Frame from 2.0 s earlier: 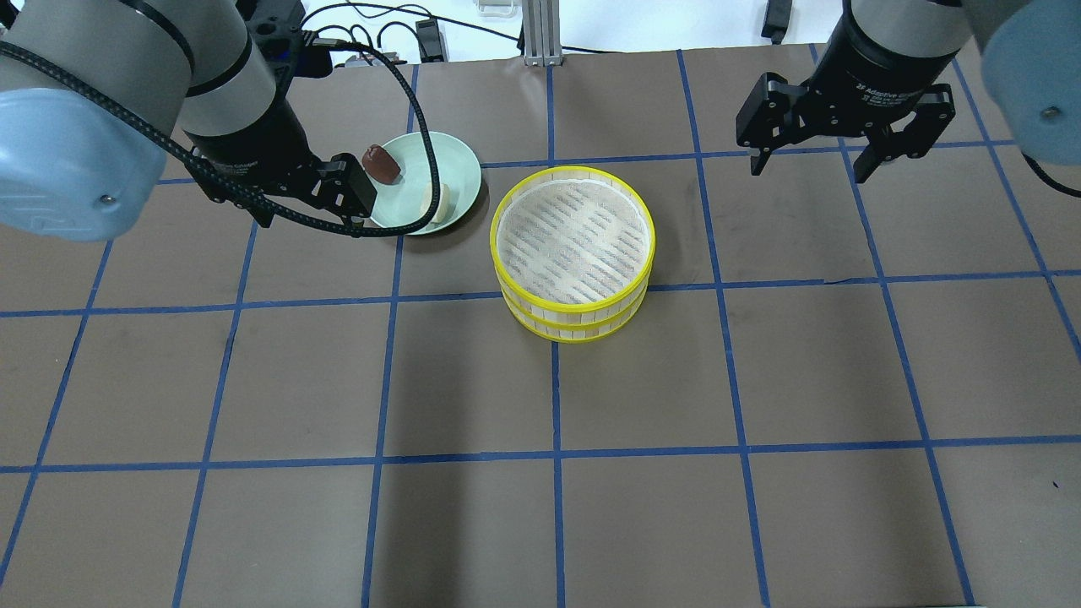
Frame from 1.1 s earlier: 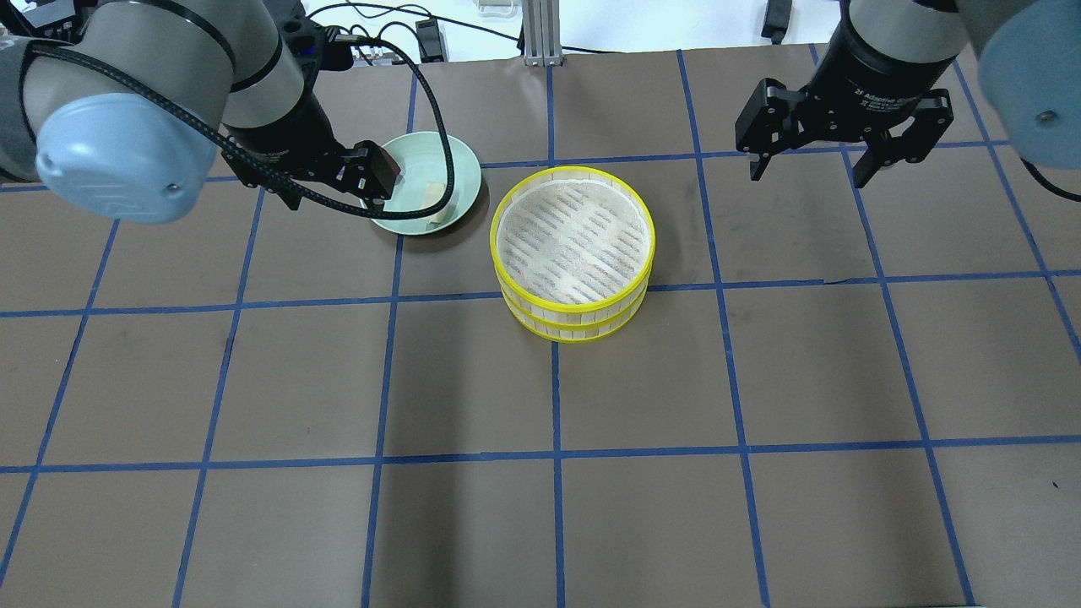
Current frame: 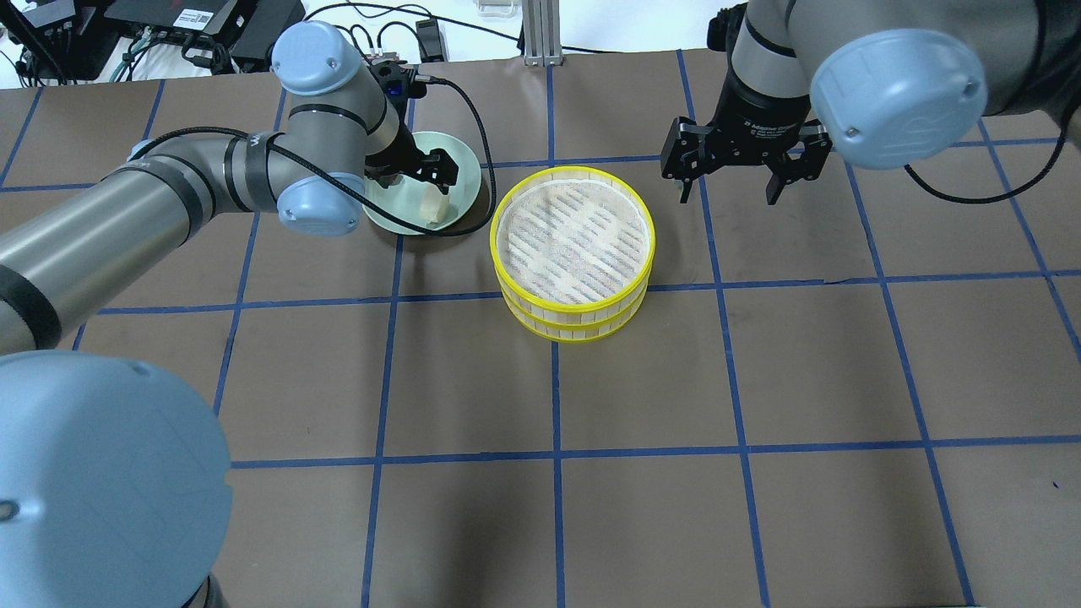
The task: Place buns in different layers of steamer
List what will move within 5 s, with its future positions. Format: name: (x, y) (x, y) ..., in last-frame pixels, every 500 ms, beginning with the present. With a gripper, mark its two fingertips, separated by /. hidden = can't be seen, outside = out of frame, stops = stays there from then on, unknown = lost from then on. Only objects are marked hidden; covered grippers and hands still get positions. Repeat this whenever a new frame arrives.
yellow-rimmed steamer tier: (573, 245) (573, 245) (573, 245) (573, 245) (575, 246) (579, 244) (590, 230) (654, 212) (762, 201) (797, 198) (797, 198)
white bun: (437, 201) (434, 204) (427, 199) (420, 193) (412, 189) (409, 193) (417, 197) (457, 211) (513, 240) (551, 244) (562, 240)
robot's left gripper: (392, 185)/(447, 189) (405, 192)/(456, 196) (424, 195)/(448, 197) (431, 187)/(438, 187) (417, 179)/(424, 180) (416, 187)/(421, 187) (420, 188)/(426, 188) (465, 203)/(471, 203) (519, 231)/(525, 231) (555, 235)/(568, 234) (544, 230)/(587, 227)
robot's right gripper: (687, 195)/(767, 197) (668, 199)/(744, 201) (634, 219)/(702, 223) (631, 239)/(693, 243) (646, 247)/(674, 249) (657, 246)/(663, 247) (668, 228)/(674, 229) (742, 209)/(749, 209) (856, 193)/(863, 193) (890, 190)/(897, 190) (890, 192)/(898, 192)

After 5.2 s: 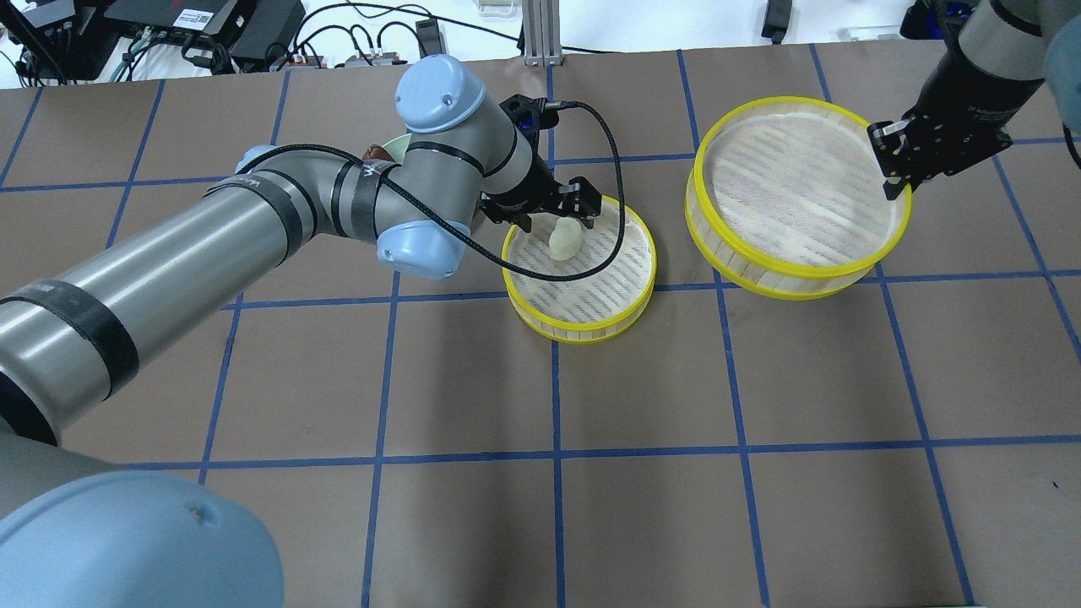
yellow-rimmed steamer tier: (797, 198) (797, 198) (795, 197) (768, 196) (696, 208) (605, 229) (587, 237) (583, 242) stops
robot's left gripper: (535, 227)/(592, 222) (484, 195)/(541, 207) (399, 158)/(452, 181) (372, 146)/(421, 171) (366, 142)/(412, 168) (366, 142)/(410, 168) (364, 148)/(407, 174) (372, 162)/(408, 182) (389, 166)/(397, 171) (392, 156)/(399, 160) (401, 155)/(407, 158)
robot's right gripper: (890, 192)/(898, 192) (889, 192)/(897, 192) (888, 191)/(895, 191) (874, 190)/(881, 190) (760, 201)/(767, 201) (673, 224)/(679, 224) (655, 237)/(661, 237) (660, 239)/(665, 239) (658, 236)/(664, 235) (656, 236)/(662, 236) (645, 233)/(676, 232)

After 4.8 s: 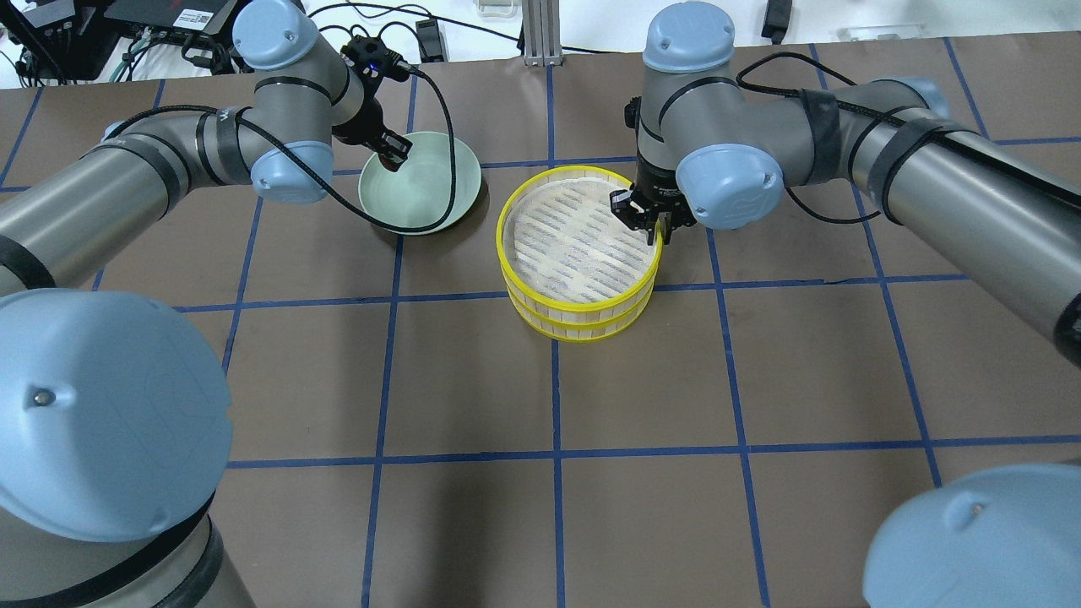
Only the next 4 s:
brown bun: hidden hidden (544, 191) (557, 212) (562, 232) (573, 241) (579, 247) stops
robot's left gripper: (393, 157)/(399, 160) (418, 152)/(425, 153) (501, 158)/(508, 159) (564, 219)/(574, 220) (548, 229)/(590, 233) (535, 223)/(598, 229) (507, 200)/(570, 204) (422, 171)/(486, 176) (322, 180)/(396, 187)
robot's right gripper: (655, 237)/(664, 236) (642, 214)/(702, 210) (708, 182)/(785, 183) (783, 180)/(871, 181) (789, 157)/(881, 159) (780, 151)/(871, 155) (778, 153)/(867, 156) (769, 155)/(858, 158) (742, 160)/(831, 160)

